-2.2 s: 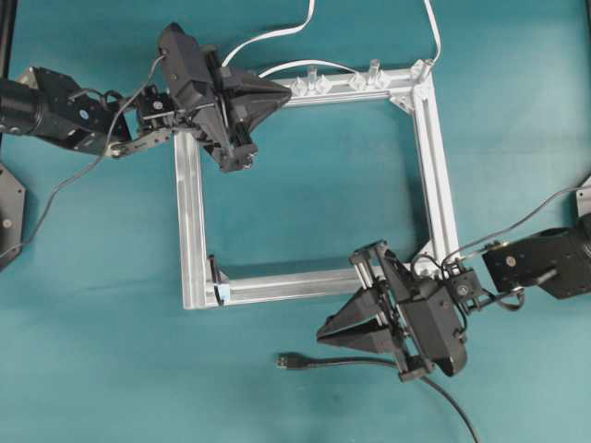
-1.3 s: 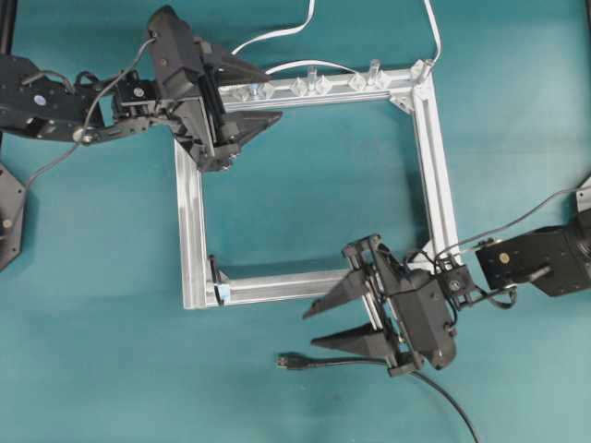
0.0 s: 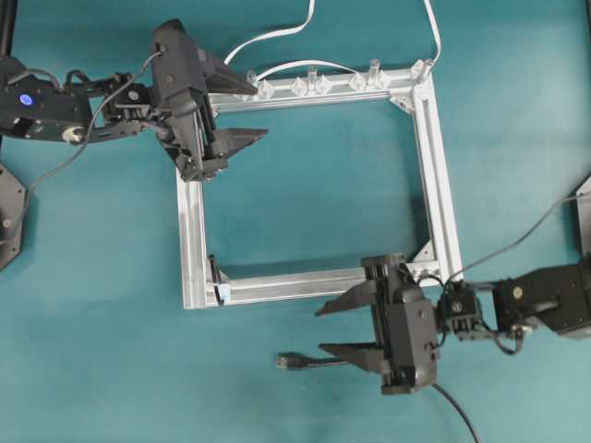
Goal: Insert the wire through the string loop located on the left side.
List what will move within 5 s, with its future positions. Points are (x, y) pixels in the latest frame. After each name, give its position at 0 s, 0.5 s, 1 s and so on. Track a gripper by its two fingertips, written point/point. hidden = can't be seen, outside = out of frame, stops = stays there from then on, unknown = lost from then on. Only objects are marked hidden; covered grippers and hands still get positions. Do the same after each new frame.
black USB cable: (390, 365) (390, 365) (390, 365) (390, 365) (390, 365) (390, 368) (390, 369) (390, 366) (390, 358) (392, 351) (403, 326)
robot's left gripper: (253, 82)/(268, 140) (254, 84)/(268, 142) (256, 99)/(267, 158) (254, 102)/(266, 160) (254, 102)/(266, 161) (255, 105)/(266, 163) (256, 107)/(266, 166) (257, 112)/(266, 171) (242, 110)/(251, 170) (239, 110)/(248, 171) (230, 143)/(233, 204)
robot's right gripper: (323, 357)/(318, 313) (314, 377)/(315, 333) (315, 379)/(316, 336) (321, 382)/(320, 341) (319, 384)/(319, 345) (320, 367)/(320, 361) (320, 367)/(320, 362) (315, 364)/(314, 358) (310, 355)/(309, 349) (311, 352)/(310, 346) (307, 316)/(307, 310)

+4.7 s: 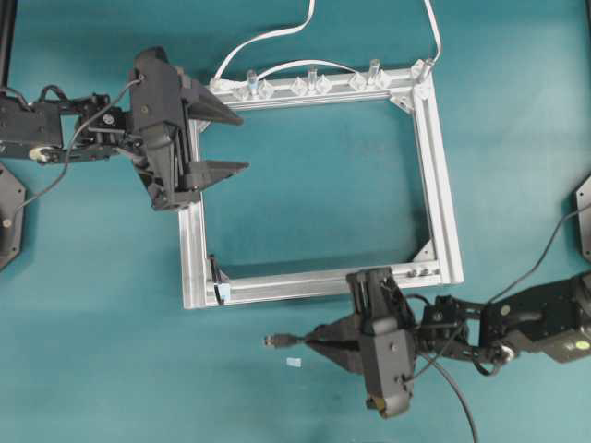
black USB cable: (392, 349) (411, 308) (410, 298) (410, 288) (411, 288) (412, 289) (412, 290) (406, 290) (382, 291) (366, 289) (351, 289)
robot's left gripper: (238, 115)/(246, 176) (219, 153)/(220, 214) (189, 177)/(185, 239) (184, 193)/(176, 254) (181, 193)/(173, 255) (172, 199)/(162, 260) (171, 201)/(161, 262) (171, 203)/(161, 263) (171, 208)/(159, 268) (171, 214)/(158, 274) (169, 214)/(156, 274)
robot's right gripper: (308, 343)/(308, 337) (308, 294)/(308, 288) (308, 272)/(307, 267) (307, 269)/(307, 263) (307, 271)/(306, 265) (308, 280)/(308, 274) (309, 279)/(308, 274) (301, 282)/(300, 276) (278, 289)/(277, 283) (256, 282)/(256, 276) (240, 284)/(240, 279)

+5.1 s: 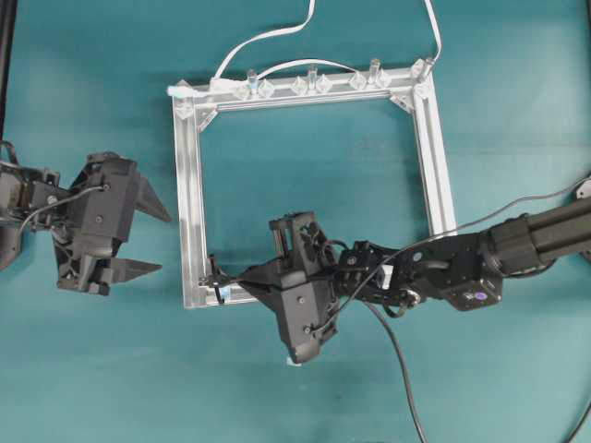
black USB cable: (349, 289) (343, 290) (339, 290) (337, 290) stops
robot's left gripper: (169, 214)/(156, 274) (169, 214)/(156, 274) (169, 216)/(156, 276) (169, 216)/(156, 277) (169, 216)/(155, 277) (167, 228)/(152, 289) (160, 255)/(144, 315) (174, 258)/(159, 318) (191, 256)/(179, 313) (193, 260)/(187, 294) (190, 268)/(189, 287)
robot's right gripper: (238, 285)/(238, 279) (231, 286)/(230, 280) (227, 285)/(226, 279) (222, 286)/(222, 281) stops

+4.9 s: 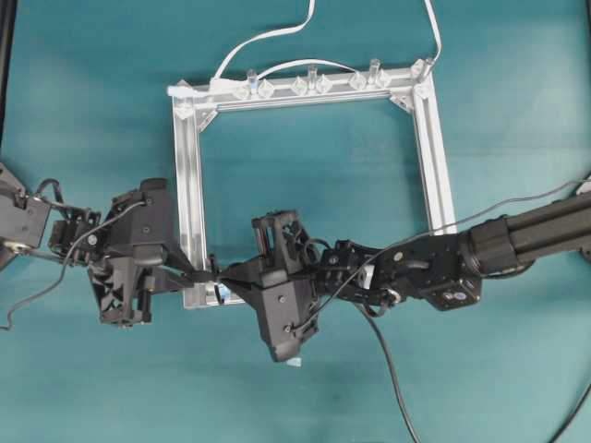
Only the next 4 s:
black USB cable: (334, 288) (334, 289) (334, 290) (329, 290) (319, 293) (309, 298) (305, 305) stops
robot's left gripper: (190, 268)/(189, 286) (190, 268)/(189, 286) (190, 267)/(189, 286) (183, 267)/(183, 285) (161, 270)/(160, 289) (134, 271)/(132, 289) (120, 273)/(118, 291) (118, 270)/(115, 293) unknown
robot's right gripper: (220, 285)/(219, 279) (221, 289)/(220, 284) (227, 318)/(218, 256) stops

